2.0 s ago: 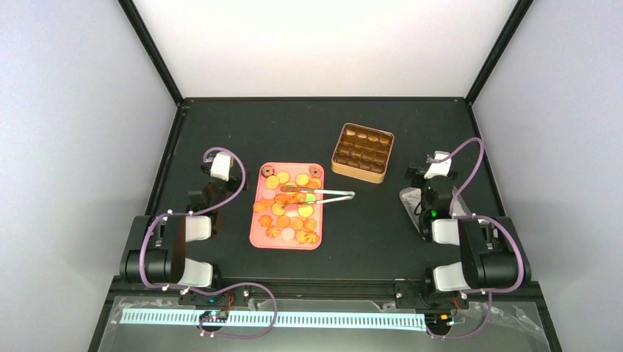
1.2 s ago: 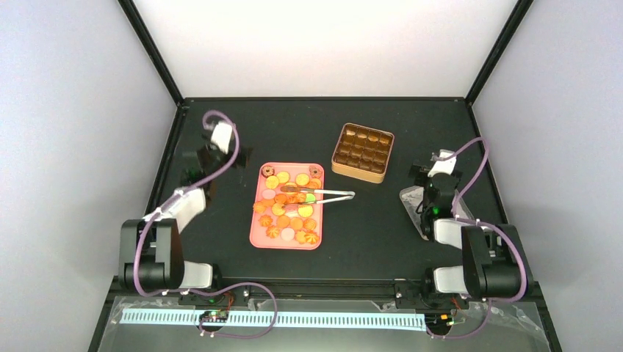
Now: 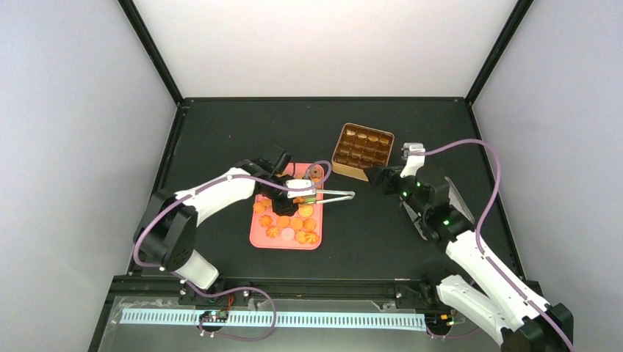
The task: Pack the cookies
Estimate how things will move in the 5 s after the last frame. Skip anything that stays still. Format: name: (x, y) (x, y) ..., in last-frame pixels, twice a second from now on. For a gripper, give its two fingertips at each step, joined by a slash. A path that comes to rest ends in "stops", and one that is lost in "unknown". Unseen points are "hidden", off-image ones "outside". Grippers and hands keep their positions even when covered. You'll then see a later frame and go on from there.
metal tongs with white handle: (317, 195) (317, 195) (322, 193) (329, 171) (335, 152) (339, 143) (340, 142) (340, 143) (339, 145) (339, 149) (339, 152)
left gripper: (297, 204)/(290, 216) (297, 197)/(291, 210) (301, 195)/(295, 204) (302, 177)/(300, 185) (306, 167)/(304, 173) (309, 166)/(307, 170) (312, 167)/(310, 172) (313, 167)/(311, 172) (313, 169)/(311, 174) (311, 176)/(308, 181) (311, 178)/(308, 183)
right gripper: (364, 170)/(372, 186) (365, 180)/(372, 194) (362, 180)/(370, 194) (359, 177)/(360, 193) (341, 167)/(341, 179) (336, 155)/(335, 165) (336, 149)/(332, 159) (336, 147)/(331, 155) (340, 142)/(336, 148) (337, 144)/(334, 149) (337, 148)/(334, 152)

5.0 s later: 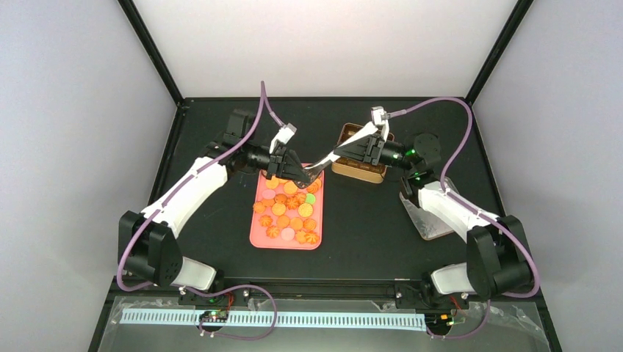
metal tongs with white handle: (339, 152) (343, 163) (365, 162) (378, 160) (383, 160) (384, 159) (385, 159) (387, 160) (387, 162) (377, 163) (326, 171)
gold compartment cookie tin: (363, 153) (363, 153) (363, 153) (363, 153) (362, 156) (358, 177) (357, 201) (358, 203) (359, 212) stops
left gripper: (311, 178)/(308, 183) (312, 165)/(306, 179) (324, 148)/(318, 154) (345, 147)/(339, 150) (343, 151)/(337, 154) (338, 174)/(332, 176) (342, 196)/(335, 197) (351, 163)/(342, 165) (350, 177)/(341, 177) (333, 173)/(326, 174) (254, 164)/(249, 171)
right gripper: (337, 148)/(334, 153) (344, 157)/(341, 163) (363, 158)/(360, 163) (376, 157)/(373, 162) (379, 156)/(376, 161) (380, 155)/(377, 161) (381, 155)/(378, 161) (382, 156)/(379, 162) (383, 158)/(380, 164) (373, 159)/(371, 165) (322, 169)/(327, 175)

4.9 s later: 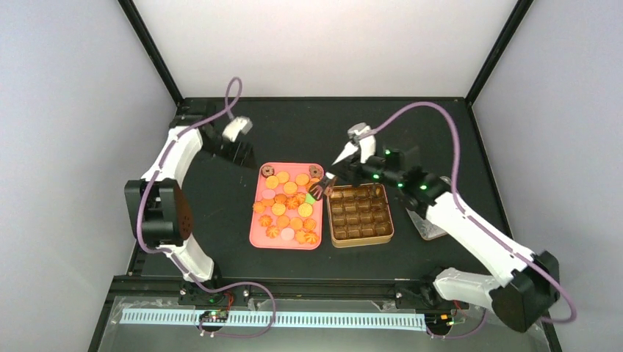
metal tongs with white handle: (334, 170) (281, 178) (257, 184) (253, 188) (251, 191) (262, 186) (311, 164) (333, 173) (340, 177) stops
orange swirl cookie: (259, 207) (259, 207) (259, 207) (259, 208) (258, 208) (266, 202) (302, 177) (324, 186) (332, 190) stops
left gripper: (256, 162)/(250, 169) (242, 177)/(238, 184) (234, 185)/(231, 192) (232, 187)/(229, 193) (233, 187)/(230, 193) (236, 186)/(233, 192) (248, 185)/(244, 192) (256, 189)/(251, 195) (260, 194)/(256, 200) (258, 190)/(253, 196) (253, 191)/(248, 197)
right gripper: (330, 167)/(334, 174) (277, 177)/(283, 182) (252, 183)/(260, 187) (249, 188)/(256, 192) (247, 193)/(254, 197) (258, 186)/(265, 191) (308, 162)/(314, 169) (331, 170)/(337, 176) (338, 174)/(344, 180) stops

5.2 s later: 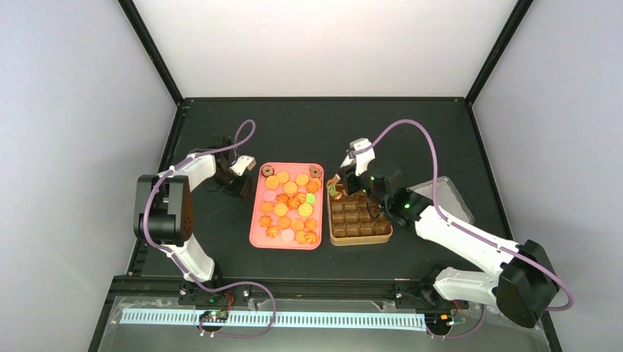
metal tongs with white handle: (342, 175) (325, 169) (275, 187) (261, 191) (262, 191) (276, 184) (332, 164) (353, 177) (353, 178) (346, 174) (301, 174)
orange swirl cookie: (267, 207) (268, 207) (271, 208) (271, 208) (269, 206) (278, 198) (324, 175) (348, 192) stops
left gripper: (251, 193)/(246, 199) (255, 197)/(250, 203) (259, 202)/(254, 208) (235, 188)/(231, 195) (233, 188)/(229, 195) (233, 185)/(229, 192) stops
right gripper: (339, 172)/(345, 178) (322, 168)/(328, 173) (271, 187)/(278, 192) (257, 190)/(265, 195) (259, 190)/(266, 195) (273, 183)/(280, 188) (331, 161)/(337, 167) (350, 174)/(356, 178) (350, 174)/(357, 178) (342, 171)/(349, 176) (297, 173)/(304, 178)

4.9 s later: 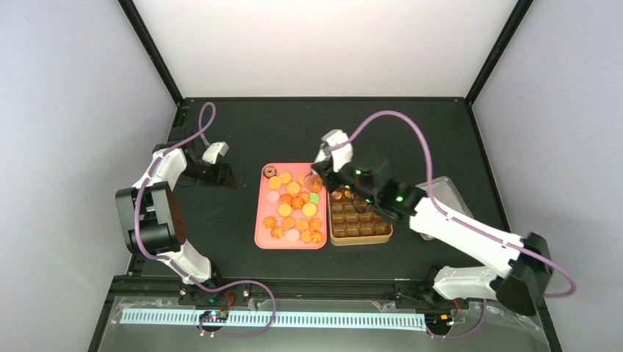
metal tongs with white handle: (318, 168) (266, 189) (259, 198) (259, 201) (280, 177) (317, 171) (356, 172) (366, 170) (341, 177) (279, 203) (260, 212)
orange swirl cookie: (270, 222) (270, 222) (270, 222) (270, 220) (279, 191) (312, 186) (351, 189) (363, 192) stops
right gripper: (313, 166)/(320, 172) (263, 189)/(270, 193) (256, 199)/(263, 203) (256, 201)/(264, 205) (277, 176)/(284, 181) (314, 169)/(321, 174) (353, 170)/(360, 175) (363, 168)/(370, 173) (338, 175)/(345, 180) (275, 205)/(283, 209) (256, 215)/(264, 218)

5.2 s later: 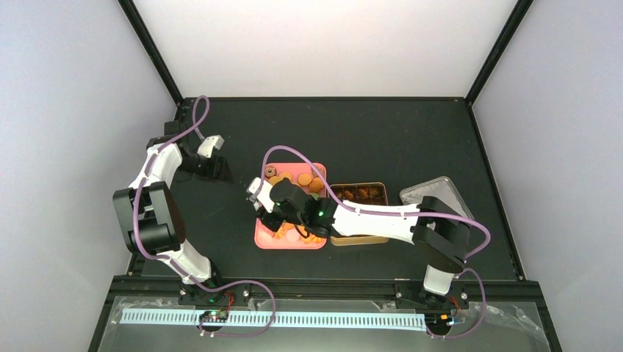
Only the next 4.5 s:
metal tongs with white handle: (261, 212) (267, 214) (269, 215) (273, 215) (306, 193) (352, 161) (382, 169) (379, 167) (344, 169) (280, 180)
orange swirl cookie: (277, 232) (278, 233) (279, 234) (281, 234) (307, 211) (344, 177) (375, 189) (376, 193) (376, 193) hidden
right gripper: (257, 215)/(265, 218) (264, 217)/(272, 220) (266, 217)/(274, 220) (270, 218)/(278, 221) (302, 194)/(310, 198) (349, 159)/(356, 165) (379, 167)/(386, 172) (376, 165)/(382, 170) (341, 168)/(348, 172) (276, 179)/(284, 184)

